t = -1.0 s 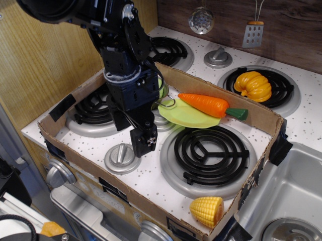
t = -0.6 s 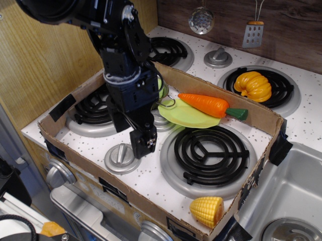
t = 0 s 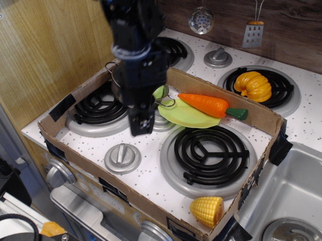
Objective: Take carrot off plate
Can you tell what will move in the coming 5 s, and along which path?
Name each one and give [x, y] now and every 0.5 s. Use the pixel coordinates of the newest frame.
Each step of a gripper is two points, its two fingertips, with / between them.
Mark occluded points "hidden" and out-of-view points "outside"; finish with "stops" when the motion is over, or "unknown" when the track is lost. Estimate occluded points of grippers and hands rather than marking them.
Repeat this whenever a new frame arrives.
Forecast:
orange toy carrot: [212, 106] [212, 106] [212, 106] [212, 106] [212, 106] [210, 106] [207, 107] [202, 105] [198, 93] [185, 92] [130, 115]
black robot gripper: [141, 134]/[134, 108] [169, 117]/[173, 91] [199, 121]/[212, 95] [227, 125]/[246, 99] [234, 132]/[251, 106] [223, 139]/[238, 116] [224, 140]/[235, 120] [225, 139]/[232, 127] [229, 133]/[233, 121] [233, 146]/[228, 133] [176, 156]/[174, 146]

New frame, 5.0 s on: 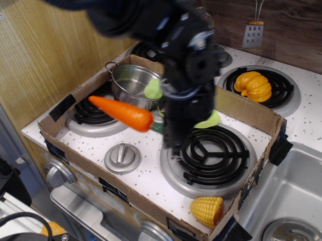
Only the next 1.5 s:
orange toy carrot: [130, 115] [114, 131] [109, 131] [113, 132]
black robot gripper: [176, 156]/[174, 146] [151, 174]/[156, 161] [145, 180]/[154, 167] [143, 174]/[154, 170]

